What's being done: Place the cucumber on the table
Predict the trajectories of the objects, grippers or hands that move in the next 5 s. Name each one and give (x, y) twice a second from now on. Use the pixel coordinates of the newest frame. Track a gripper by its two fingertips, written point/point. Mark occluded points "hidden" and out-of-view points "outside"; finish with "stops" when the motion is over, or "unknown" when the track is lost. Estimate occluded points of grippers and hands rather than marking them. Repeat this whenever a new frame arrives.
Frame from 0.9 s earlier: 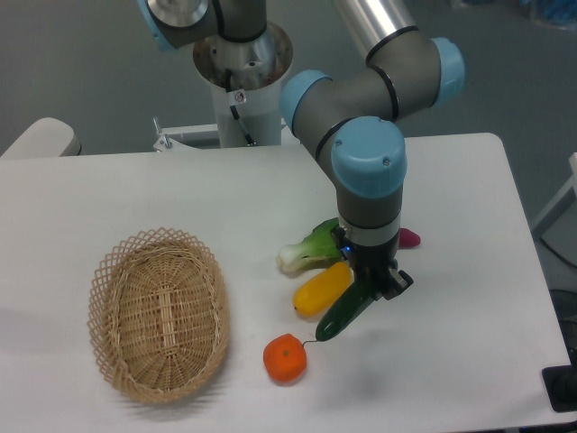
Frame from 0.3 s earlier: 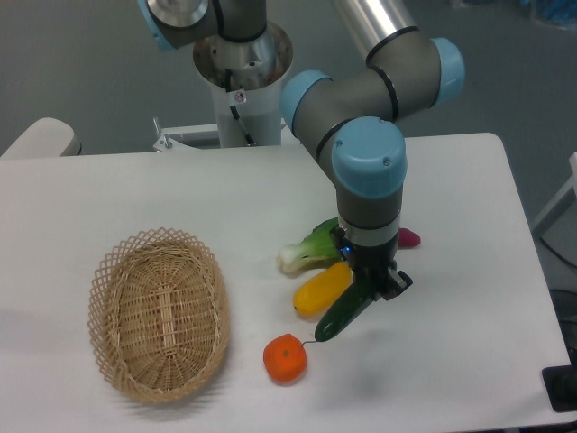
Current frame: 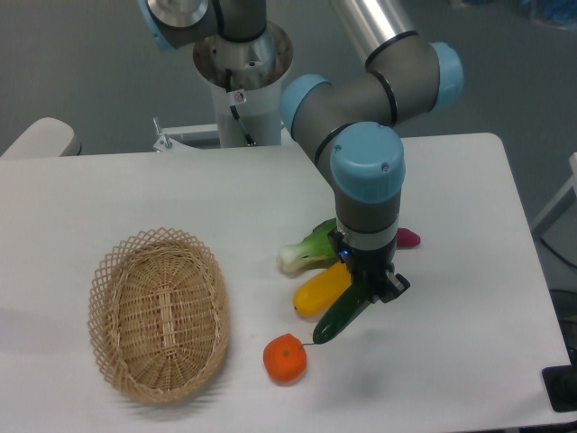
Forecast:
dark green cucumber: (347, 309) (357, 335) (372, 343) (390, 335) (408, 327) (405, 325) (401, 324) stops
gripper: (374, 297)/(360, 284) (378, 314)/(365, 302) (397, 345)/(383, 333) (425, 334)/(412, 323) (427, 321)/(415, 309) (422, 319)/(410, 307) (421, 319)/(408, 306) (427, 324)/(398, 297) (446, 328)/(404, 298) (443, 323)/(397, 292) (481, 295)/(441, 257)

